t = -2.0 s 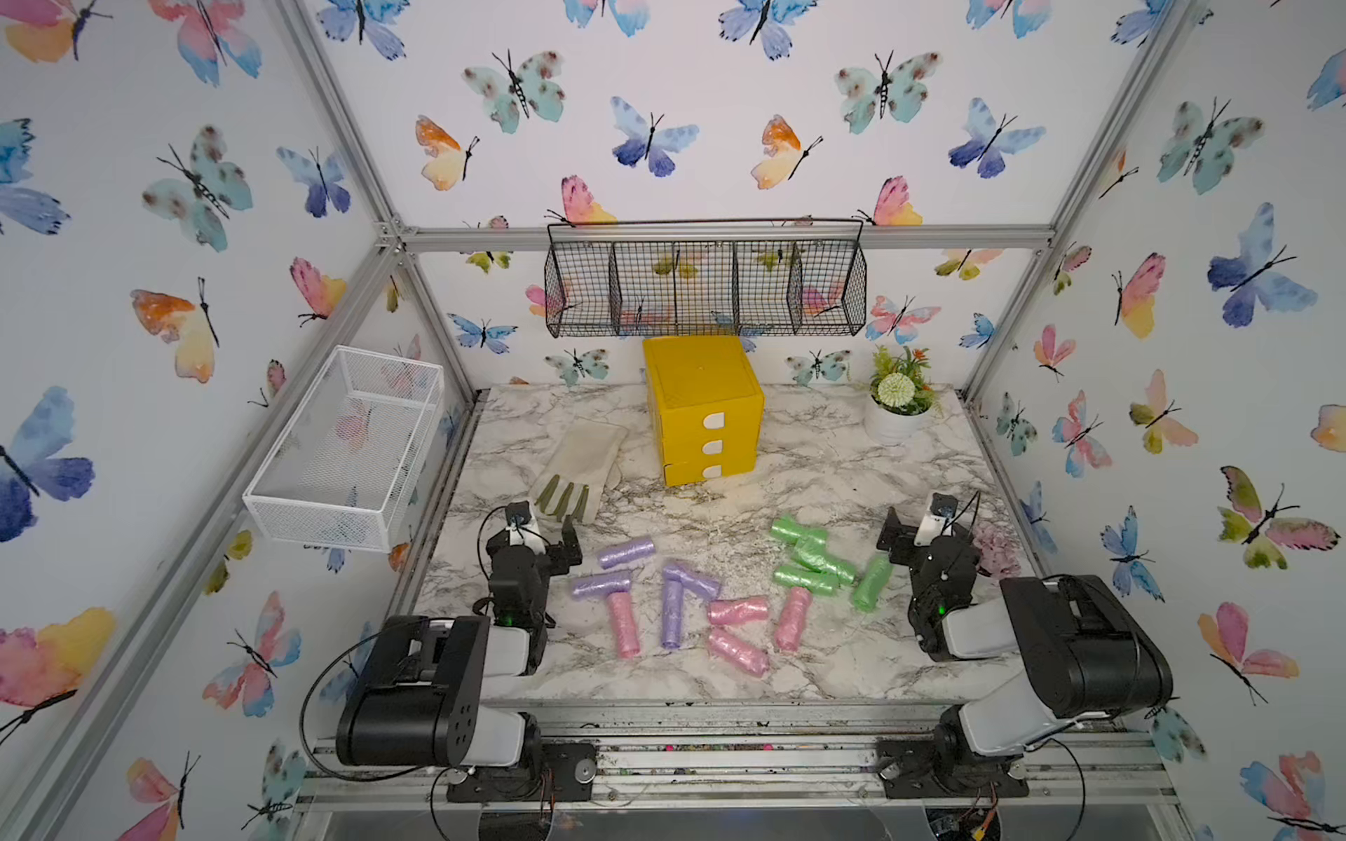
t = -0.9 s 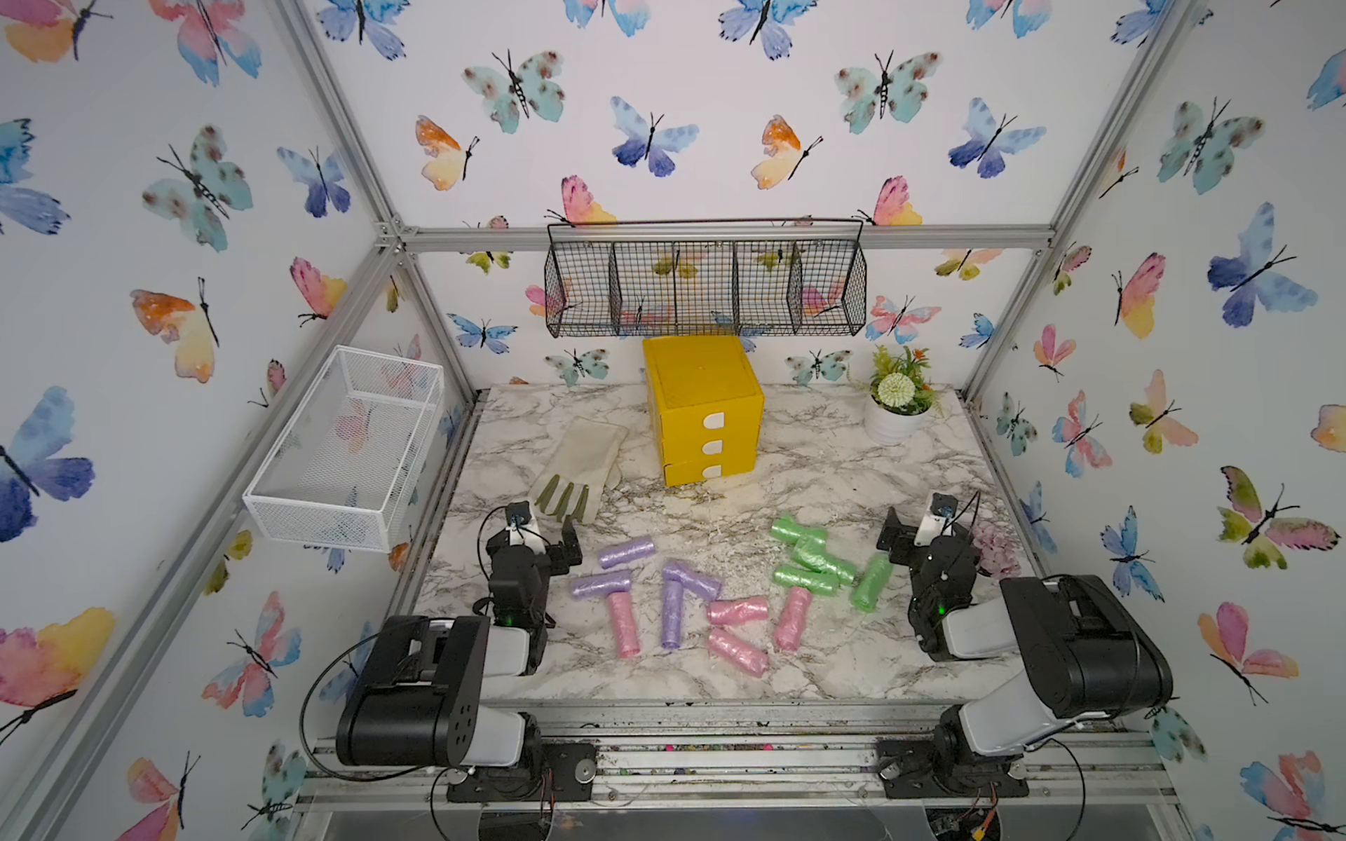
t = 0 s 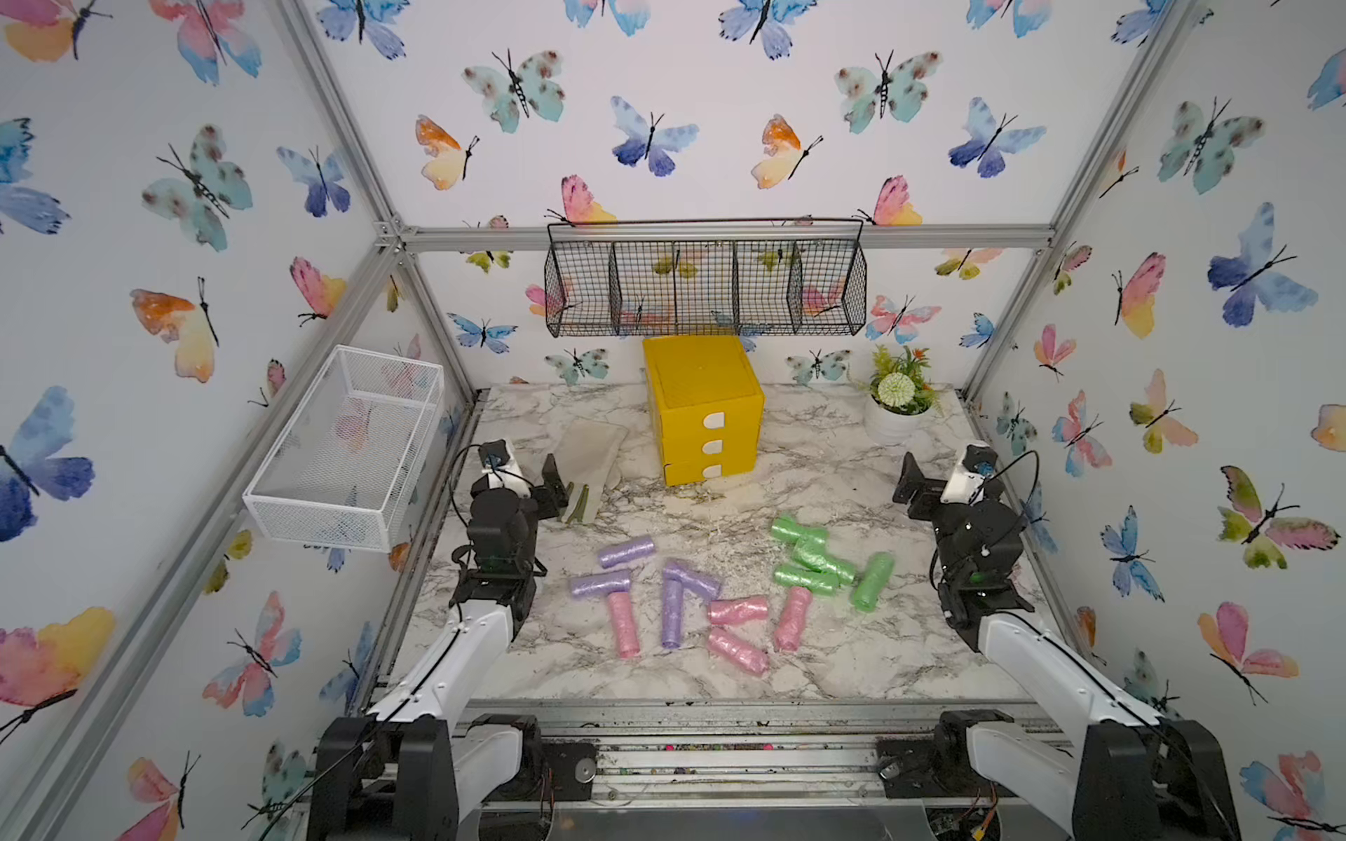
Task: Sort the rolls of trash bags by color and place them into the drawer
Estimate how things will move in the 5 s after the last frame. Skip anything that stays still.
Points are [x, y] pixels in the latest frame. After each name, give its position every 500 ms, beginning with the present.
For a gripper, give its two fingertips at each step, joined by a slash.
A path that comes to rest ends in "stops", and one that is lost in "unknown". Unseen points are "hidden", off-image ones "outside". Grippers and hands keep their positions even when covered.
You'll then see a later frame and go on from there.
yellow drawer cabinet: [702, 408] [702, 408] [702, 408] [702, 408] [702, 409] [702, 412] [701, 420] [695, 436] stops
yellow drawer with white handle: [704, 389] [704, 389] [704, 389] [704, 389] [704, 390] [702, 393] [701, 401] [695, 415] stops
left gripper: [503, 452]/[551, 452] [584, 433]/[613, 450] [665, 414]/[675, 448] [663, 374]/[677, 408] [664, 363]/[678, 397] [667, 377]/[681, 411] [668, 391]/[682, 424] [666, 406]/[681, 440] [674, 401]/[685, 437] [635, 366]/[640, 404] [627, 361]/[634, 394]
right gripper: [909, 452]/[959, 458] [876, 439]/[915, 436] [843, 427]/[871, 414] [765, 381]/[791, 366] [738, 382]/[755, 365] [733, 388]/[749, 371] [734, 393]/[749, 376] [725, 407]/[739, 386] [721, 401]/[738, 379] [763, 419]/[791, 403] [772, 456]/[801, 440]

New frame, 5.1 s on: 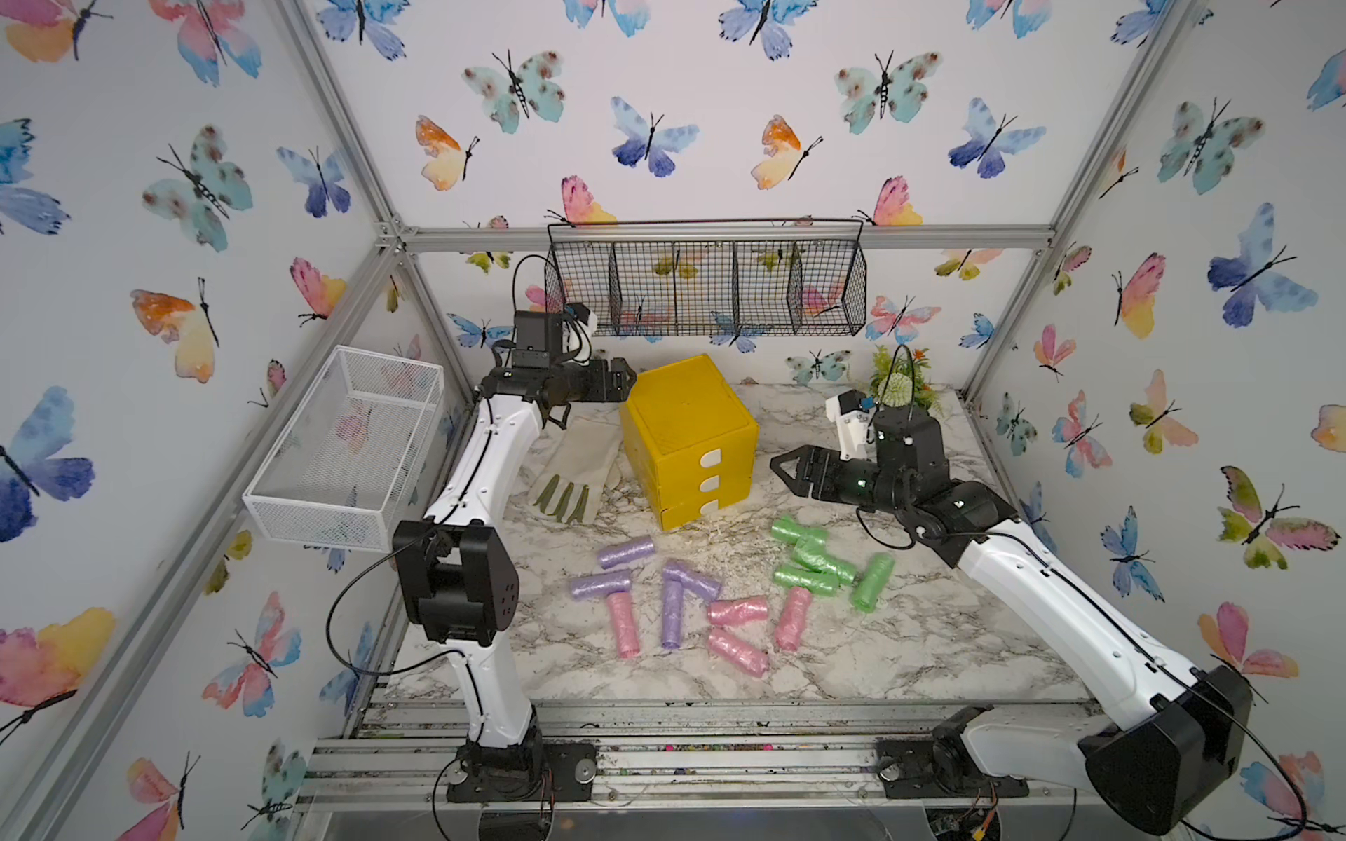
yellow drawer with white handle: [690, 423] [690, 423] [690, 423] [690, 423] [690, 423] [690, 423] [695, 432] [709, 456] [726, 481] stops
right gripper: [772, 465]/[801, 448] [757, 484]/[789, 465] [742, 484]/[772, 465] [732, 467]/[760, 449] [714, 455]/[740, 436] [709, 454]/[728, 439] [712, 465]/[720, 456] [728, 489]/[736, 481] [749, 519]/[757, 511] [753, 521]/[761, 513] [755, 514]/[779, 497]

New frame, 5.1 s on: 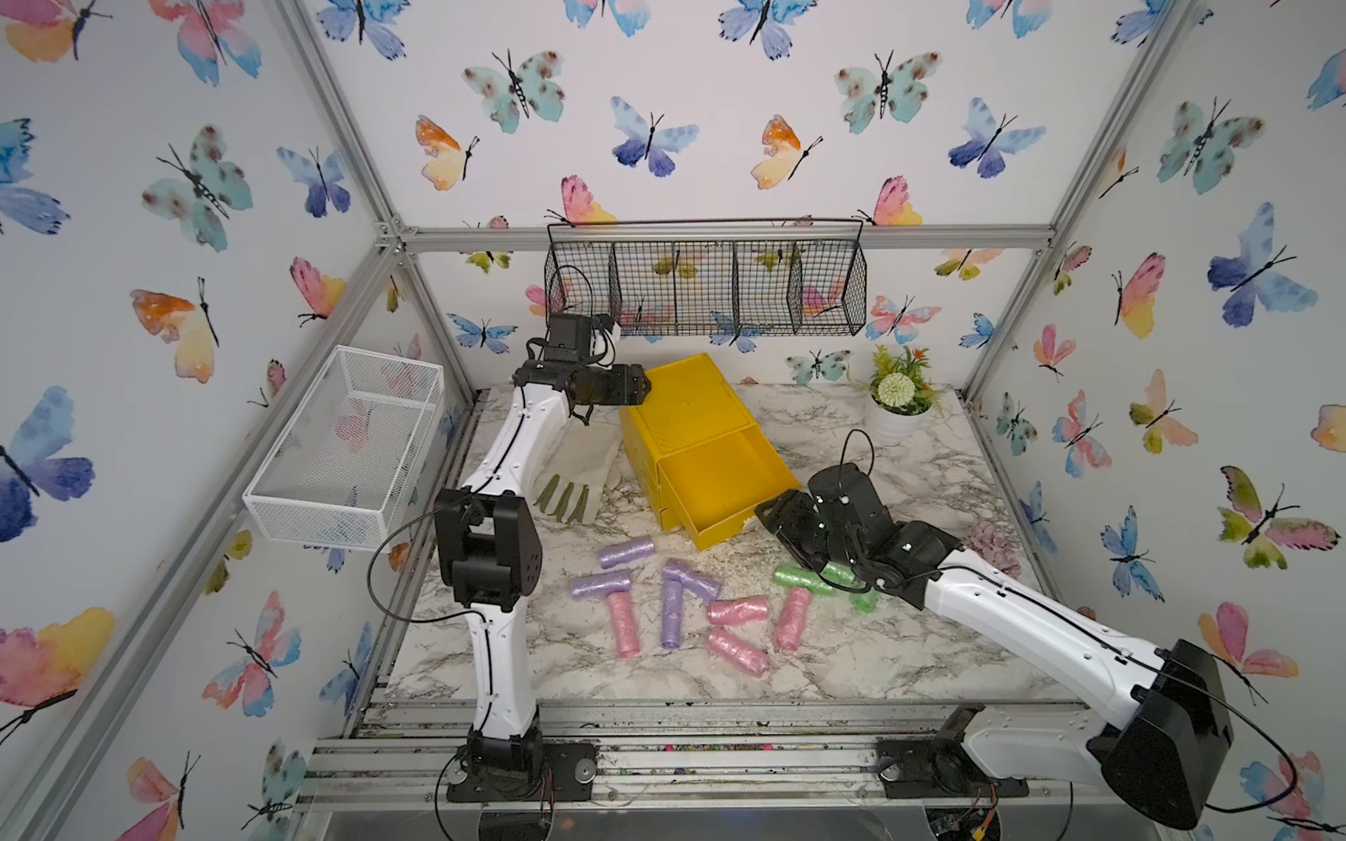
green trash bag roll: [871, 580] [871, 580] [871, 580] [871, 580] [871, 580] [871, 580] [871, 580] [874, 563] [883, 521] [803, 463] [744, 454]
left gripper: [646, 372]/[650, 391] [633, 362]/[637, 389] [618, 404]/[624, 435] [604, 447]/[611, 480] [589, 490]/[597, 526] stops
right gripper: [755, 513]/[782, 494] [776, 484]/[803, 463] [803, 512]/[831, 490] [831, 540]/[858, 517] [858, 568]/[885, 545] [856, 571]/[888, 581] [858, 572]/[885, 583] [866, 555]/[887, 564] [879, 513]/[898, 519] [797, 452]/[818, 460] [740, 446]/[759, 456]

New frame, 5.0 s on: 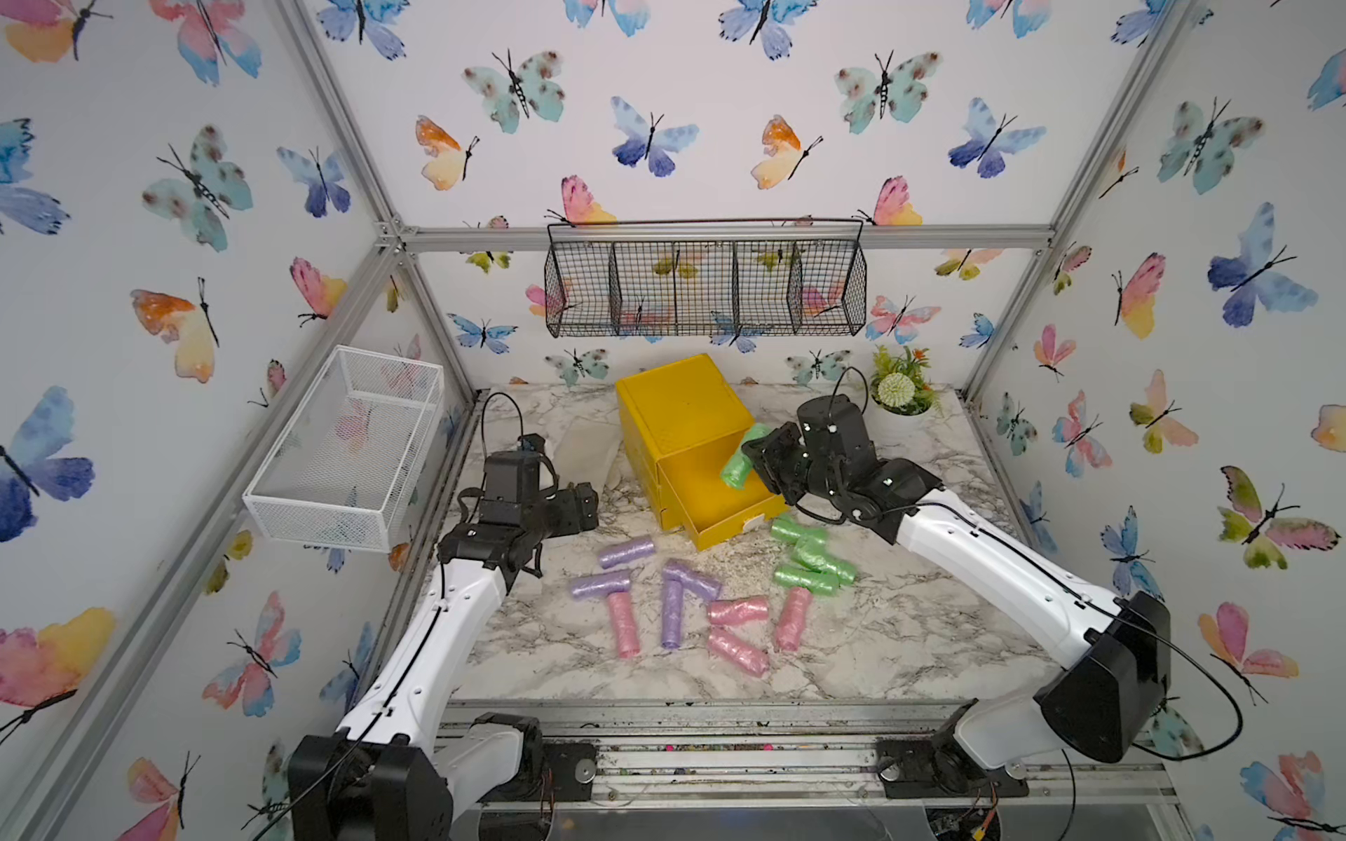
right gripper: [740, 446]/[759, 456] [730, 450]/[748, 466] [725, 447]/[741, 465] [719, 442]/[734, 463] [716, 440]/[734, 466] [731, 452]/[752, 475] [770, 483]/[790, 490] [809, 513]/[829, 506] [824, 535]/[844, 518] [806, 544]/[828, 526] [803, 551]/[828, 537]

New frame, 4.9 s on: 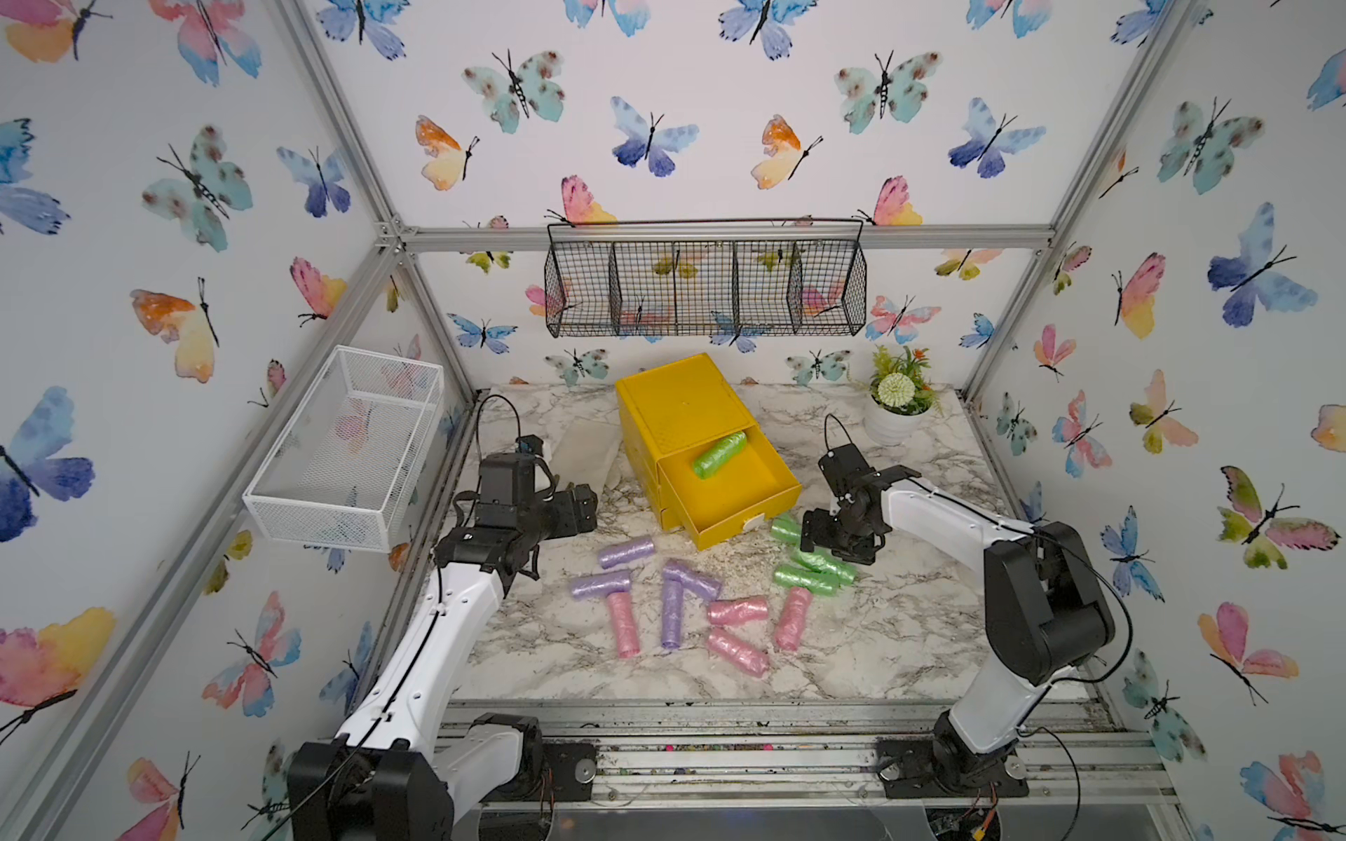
green trash bag roll: [824, 561] [827, 563] [829, 566] [833, 563] [839, 555] [841, 578] [837, 580] [835, 580] [850, 522] [828, 458] [749, 436]
right gripper: [801, 549]/[827, 534] [810, 561]/[835, 551] [816, 568]/[839, 557] [822, 561]/[845, 555] [827, 551]/[850, 547] [829, 572]/[852, 568] [824, 574]/[847, 570] [822, 572]/[845, 570] [839, 513]/[862, 513] [819, 450]/[842, 455] [742, 428]/[765, 438]

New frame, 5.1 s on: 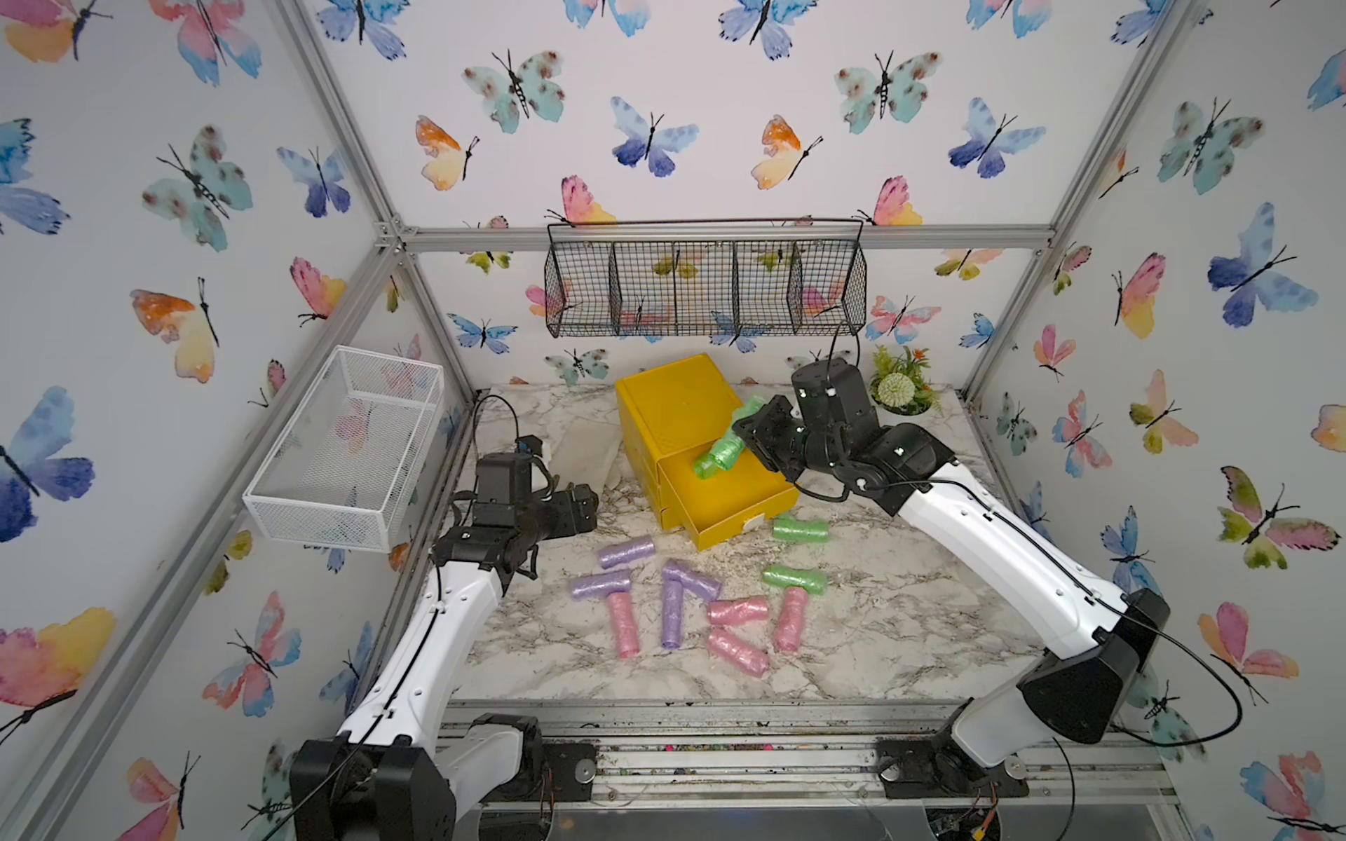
green trash bag roll: [738, 433] [738, 438] [732, 445] [734, 458] [734, 470] stops
right gripper: [732, 425]/[755, 435] [731, 428]/[754, 441] [724, 433]/[747, 449] [724, 446]/[749, 460] [725, 457]/[749, 472] [723, 459]/[750, 477] [721, 453]/[752, 476] [731, 433]/[757, 453] [801, 433]/[822, 463] [841, 494]/[858, 520] [854, 534]/[879, 557]

